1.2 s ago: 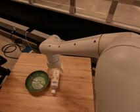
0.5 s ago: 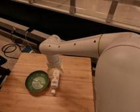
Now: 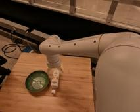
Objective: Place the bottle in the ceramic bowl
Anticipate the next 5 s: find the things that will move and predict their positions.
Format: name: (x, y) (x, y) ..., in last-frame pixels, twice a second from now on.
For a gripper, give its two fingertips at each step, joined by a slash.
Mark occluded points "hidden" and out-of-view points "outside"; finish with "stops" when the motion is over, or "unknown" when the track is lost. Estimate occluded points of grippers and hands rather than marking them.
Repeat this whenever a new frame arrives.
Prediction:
robot's right gripper: (49, 73)/(63, 72) (49, 73)/(63, 72) (50, 72)/(63, 71) (47, 67)/(60, 65) (47, 67)/(60, 65) (49, 70)/(62, 68) (49, 71)/(61, 70) (49, 71)/(61, 70) (49, 72)/(61, 70) (52, 74)/(63, 72) (52, 77)/(63, 76)

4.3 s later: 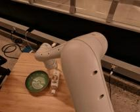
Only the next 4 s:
small white-labelled bottle: (55, 81) (56, 81) (56, 81) (57, 81) (52, 78) (46, 76) (39, 74) (38, 75) (38, 76)
robot's right gripper: (51, 73)/(62, 71) (52, 76)/(63, 74) (55, 77)/(62, 76) (58, 74)/(59, 74) (55, 71)/(56, 71) (44, 68)/(45, 68) (36, 68)/(41, 66) (31, 70)/(46, 64) (31, 70)/(46, 64)

